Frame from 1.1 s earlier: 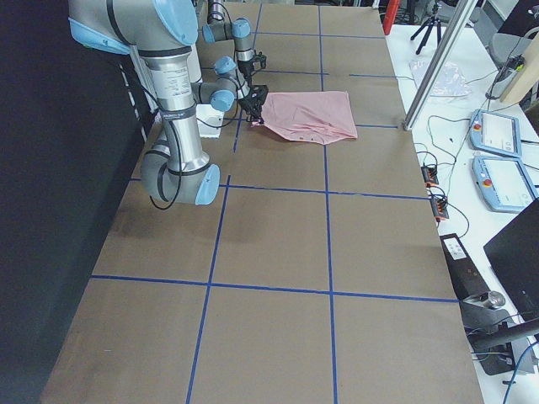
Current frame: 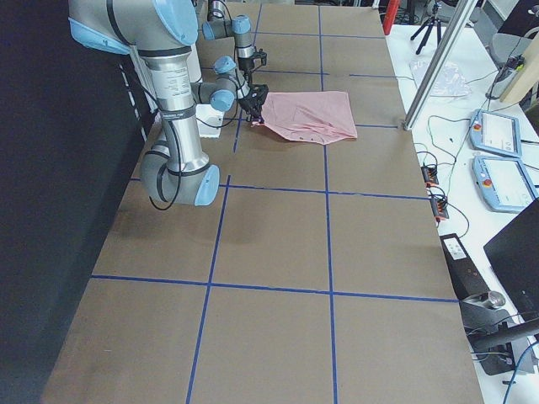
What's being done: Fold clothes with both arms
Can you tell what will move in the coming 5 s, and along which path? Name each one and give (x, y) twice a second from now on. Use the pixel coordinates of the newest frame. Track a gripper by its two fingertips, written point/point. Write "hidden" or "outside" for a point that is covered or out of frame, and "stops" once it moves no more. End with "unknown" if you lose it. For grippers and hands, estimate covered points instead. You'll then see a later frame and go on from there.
pink cloth: (308, 116) (294, 118) (286, 119) (288, 121) (291, 122) (294, 122) stops
robot's left gripper: (251, 95)/(251, 95) (244, 77)/(244, 77) (244, 63)/(243, 63) (270, 71)/(270, 71) (296, 77)/(296, 77) (334, 78)/(333, 82) (337, 67)/(334, 76) (332, 44)/(326, 52) (335, 8)/(326, 17) outside/(315, 6) outside/(308, 5)
robot's right gripper: (263, 123)/(263, 124) (252, 108)/(252, 109) (247, 104)/(247, 105) (264, 108)/(264, 109) (290, 118)/(290, 118) (336, 130)/(335, 138) (350, 128)/(351, 142) (349, 137)/(354, 153) (341, 183)/(351, 204) (318, 231)/(324, 257) (302, 245)/(305, 272)

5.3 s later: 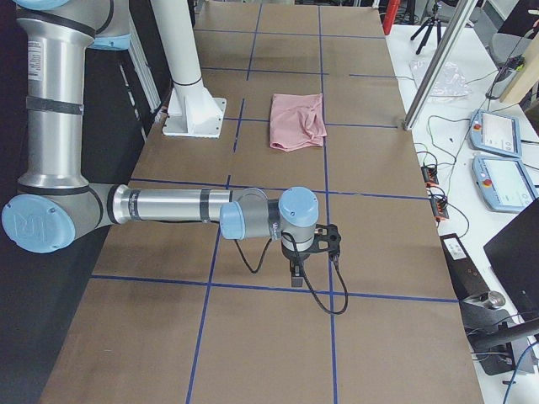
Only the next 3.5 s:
robot's right gripper: (295, 252)/(296, 281) (291, 263)/(292, 292) (290, 263)/(291, 292) (290, 263)/(291, 292) (285, 265)/(285, 294) stops

